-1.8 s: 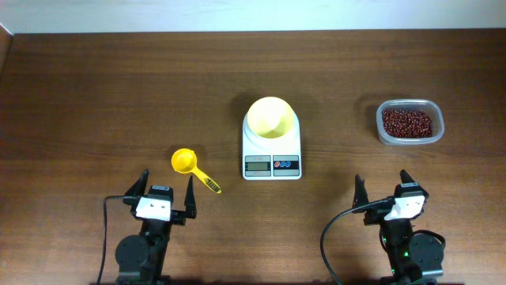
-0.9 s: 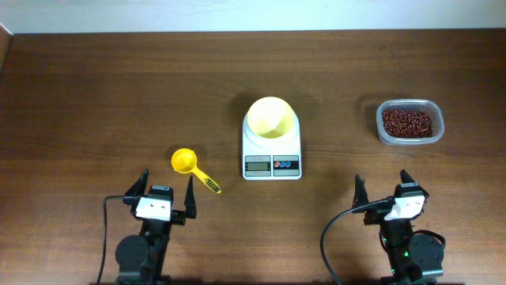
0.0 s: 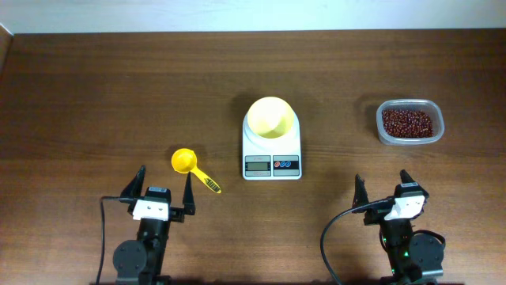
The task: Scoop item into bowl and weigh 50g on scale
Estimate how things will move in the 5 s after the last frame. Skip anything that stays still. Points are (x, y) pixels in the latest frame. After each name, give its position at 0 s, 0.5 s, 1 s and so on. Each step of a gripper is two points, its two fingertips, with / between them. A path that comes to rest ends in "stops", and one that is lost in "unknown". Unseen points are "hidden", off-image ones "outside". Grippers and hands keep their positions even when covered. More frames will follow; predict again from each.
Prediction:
yellow measuring scoop: (194, 169) (194, 169) (194, 169) (194, 169) (194, 169) (194, 169) (194, 169) (194, 169) (196, 167) (195, 153) (199, 142)
robot's left gripper: (145, 167)/(189, 173) (138, 161)/(185, 168) (134, 140)/(182, 147) (141, 114)/(185, 118) (157, 119)/(198, 125) (145, 166)/(179, 146) (162, 173)/(192, 154) (167, 168)/(188, 155) (177, 168)/(182, 165) (179, 160)/(179, 160) (173, 138)/(174, 138)

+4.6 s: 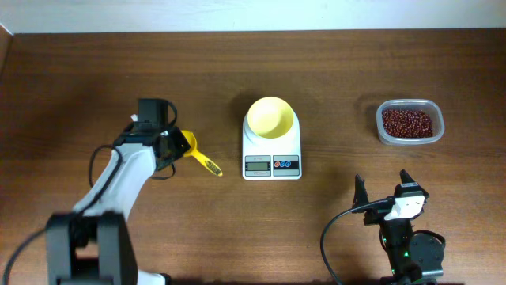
yellow measuring scoop: (195, 150) (200, 140) (205, 130) (211, 124) (220, 132) (229, 141) (243, 146) (253, 145) stops
robot's left gripper: (177, 152)/(177, 152) (180, 145)/(180, 145) (191, 136)/(191, 136) (190, 135)/(190, 135) (205, 147)/(205, 147) (206, 148)/(206, 148) (222, 157)/(222, 157) (233, 150)/(233, 150) (237, 148)/(237, 148) stops
robot's right gripper: (359, 176)/(400, 171) (359, 176)/(400, 171) (359, 176)/(401, 171) (339, 185)/(365, 172) (334, 171)/(357, 163) (291, 154)/(301, 146) (255, 161)/(265, 149) (255, 159)/(262, 152) (257, 157)/(260, 154) stops

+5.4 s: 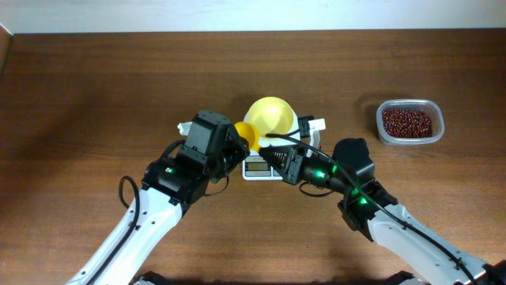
yellow measuring scoop: (256, 142) (273, 140) (291, 138) (305, 132) (325, 123) (349, 118) (368, 106) (372, 97) stops
robot's left gripper: (236, 152)/(246, 142) (222, 132)/(232, 120) (215, 131)/(239, 106) (220, 118)/(242, 93) (234, 105)/(265, 91) (257, 123)/(295, 125) (256, 146)/(256, 146) (273, 167)/(273, 167) (279, 162)/(279, 162) stops
robot's right gripper: (261, 151)/(261, 151) (277, 139)/(277, 139) (307, 148)/(307, 148) (309, 142)/(309, 142) (349, 128)/(349, 128) (352, 130)/(352, 130) (374, 114)/(374, 114) (373, 105)/(373, 105) stops

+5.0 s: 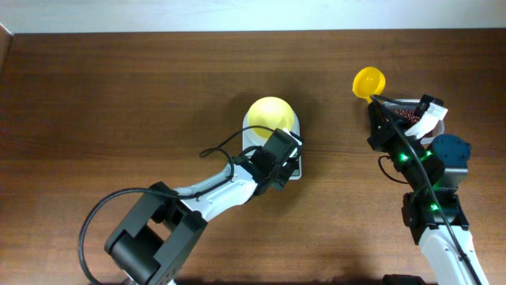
yellow measuring scoop: (372, 95) (375, 91) (398, 70) (413, 54) (395, 60) (381, 65) (373, 66) (372, 74) (373, 80) stops
robot's left gripper: (279, 164)/(279, 164) (279, 157)/(279, 157) (178, 62)/(178, 62) (177, 75)/(177, 75) (168, 72)/(172, 72) (175, 110)/(216, 123) (189, 124)/(223, 158) (191, 115)/(222, 153) (191, 116)/(223, 154) (203, 129)/(232, 162) (203, 126)/(229, 164)
robot's right gripper: (373, 104)/(373, 104) (376, 101)/(376, 101) (403, 85)/(403, 85) (409, 58)/(409, 58) (394, 67)/(394, 67) (378, 72)/(378, 72) (373, 73)/(373, 73) (378, 85)/(378, 85) (376, 90)/(376, 90) stops

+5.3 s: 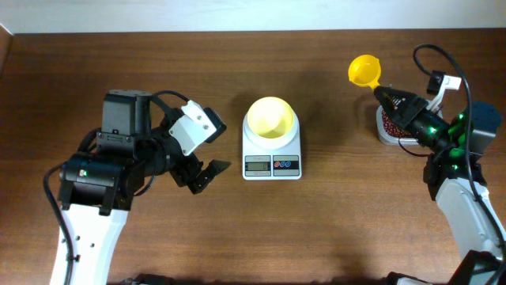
yellow measuring scoop: (373, 79) (373, 79) (373, 79) (373, 79) (373, 79) (372, 80) (373, 92) (399, 83) hidden hidden hidden
robot's right gripper: (377, 89)/(377, 89) (377, 89)/(377, 89) (377, 89)/(377, 89) (377, 89)/(377, 90) (377, 89)/(377, 90) (376, 91)/(376, 91) (373, 108)/(373, 108) (414, 98)/(414, 98) (423, 126)/(423, 126) (422, 128)/(422, 128) (403, 130)/(403, 130)

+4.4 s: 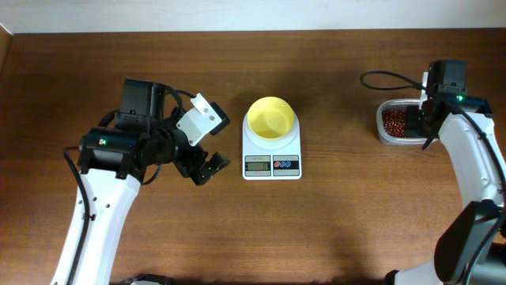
yellow measuring scoop: hidden hidden (412, 126) (415, 127) (419, 128) (423, 129) (425, 127) (425, 122) (423, 113) (395, 105) (341, 102)
robot's right gripper: (424, 126)/(424, 126) (405, 130)/(405, 130) (406, 130)/(406, 130) (407, 131)/(407, 131) (407, 131)/(407, 131) (424, 131)/(424, 131) (422, 128)/(422, 128) (431, 127)/(431, 127) (428, 119)/(428, 119) (413, 110)/(413, 110) (344, 107)/(344, 107)

